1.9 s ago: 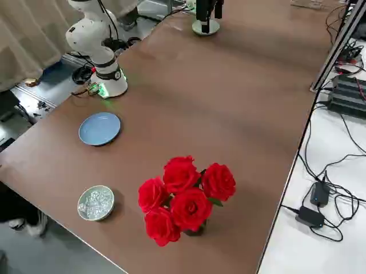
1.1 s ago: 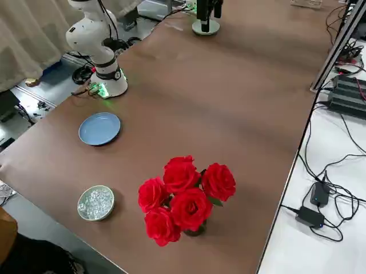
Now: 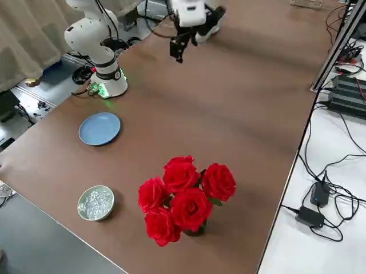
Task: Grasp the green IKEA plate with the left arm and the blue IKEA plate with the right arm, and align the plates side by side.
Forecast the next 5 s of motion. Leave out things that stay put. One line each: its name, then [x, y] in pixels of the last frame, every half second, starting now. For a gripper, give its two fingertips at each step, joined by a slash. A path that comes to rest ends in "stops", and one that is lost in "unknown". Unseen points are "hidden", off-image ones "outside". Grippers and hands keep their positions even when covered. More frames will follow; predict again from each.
blue plate: [100, 129] [100, 129] [100, 129] [100, 129] [100, 129] [102, 129] [108, 128] [116, 126] [125, 124] [134, 122] [143, 120]
left gripper: [180, 62]/[195, 45] [149, 85]/[164, 69] [121, 110]/[136, 93] [95, 135]/[110, 118] [92, 139]/[105, 123] [94, 140]/[105, 125] [99, 138]/[108, 125] [108, 137]/[116, 124] [116, 136]/[124, 122] [125, 134]/[133, 120] [135, 130]/[143, 118]
right gripper: outside outside outside [210, 23]/[214, 17] [203, 27]/[207, 21] [200, 30]/[204, 24] [201, 31]/[204, 26] [203, 33]/[206, 28] [206, 35]/[209, 30] [209, 37]/[211, 32] [212, 39]/[215, 34]

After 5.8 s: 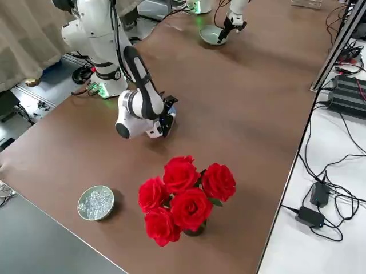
blue plate: [157, 116] [165, 114] [173, 112] [180, 110] [186, 108] [190, 106] [196, 103] [201, 101] [203, 100] [206, 99] [211, 96]
green plate: [213, 35] [217, 38] [222, 40] [226, 43] [228, 46] [229, 49] [229, 53] [230, 55] [232, 56] [234, 56] [235, 56]
left gripper: [152, 126]/[159, 113] [160, 123]/[167, 110] [168, 119]/[174, 107] [176, 117]/[181, 105] [182, 114]/[187, 102] [185, 113]/[191, 101] [191, 110]/[196, 98] [196, 107]/[201, 96] [198, 107]/[203, 96] [200, 107]/[205, 95] [204, 104]/[209, 92]
right gripper: [218, 43]/[221, 38] [223, 45]/[226, 40] [228, 47]/[231, 42] [231, 50]/[234, 44] [231, 54]/[234, 48] [231, 57]/[234, 51] [230, 61]/[233, 54] [232, 63]/[235, 57] [237, 64]/[240, 57] [241, 65]/[243, 58] [242, 65]/[245, 58]

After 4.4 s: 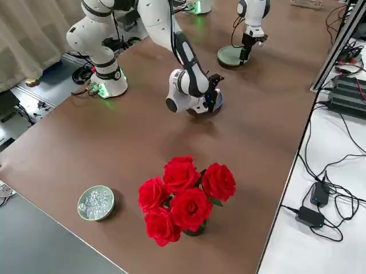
blue plate: [205, 99] [210, 96] [214, 94] [217, 93] [220, 91] [222, 90] [224, 90] [225, 89] [227, 89] [229, 88] [231, 87]
green plate: [233, 56] [235, 56] [236, 56] [238, 56] [240, 57] [241, 57] [242, 57] [243, 58] stops
left gripper: [199, 107]/[204, 95] [203, 104]/[209, 92] [208, 101]/[213, 90] [210, 100]/[215, 89] [213, 99]/[217, 88] [215, 98]/[220, 86] [217, 96]/[222, 85] [219, 94]/[223, 83] [220, 93]/[225, 82] [222, 91]/[226, 80] [223, 89]/[227, 79]
right gripper: [241, 64]/[243, 58] [242, 65]/[244, 58] [244, 65]/[246, 58] [246, 66]/[248, 59] [248, 67]/[251, 60] stops

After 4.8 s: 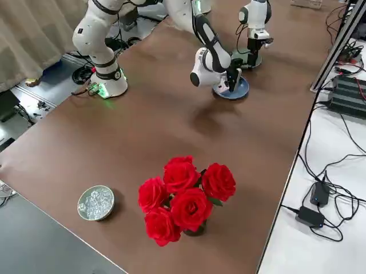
right gripper: [249, 69]/[252, 62] [249, 69]/[251, 62] [248, 70]/[250, 62] [248, 70]/[250, 62] [249, 70]/[251, 62] [249, 69]/[252, 62] [250, 69]/[252, 61] [249, 69]/[252, 61] [249, 67]/[252, 60] [253, 58]/[255, 50] [256, 48]/[259, 41]

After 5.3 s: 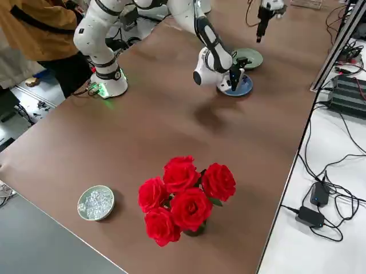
blue plate: [235, 84] [237, 83] [238, 82] [240, 81] stops
left gripper: [225, 88]/[229, 78] [225, 87]/[229, 76] [225, 85]/[229, 75] [225, 84]/[229, 74] [230, 84]/[234, 73] [235, 84]/[239, 73] [239, 83]/[243, 71] [242, 83]/[246, 69] [245, 82]/[250, 66] [238, 80]/[246, 62] [219, 74]/[228, 57]

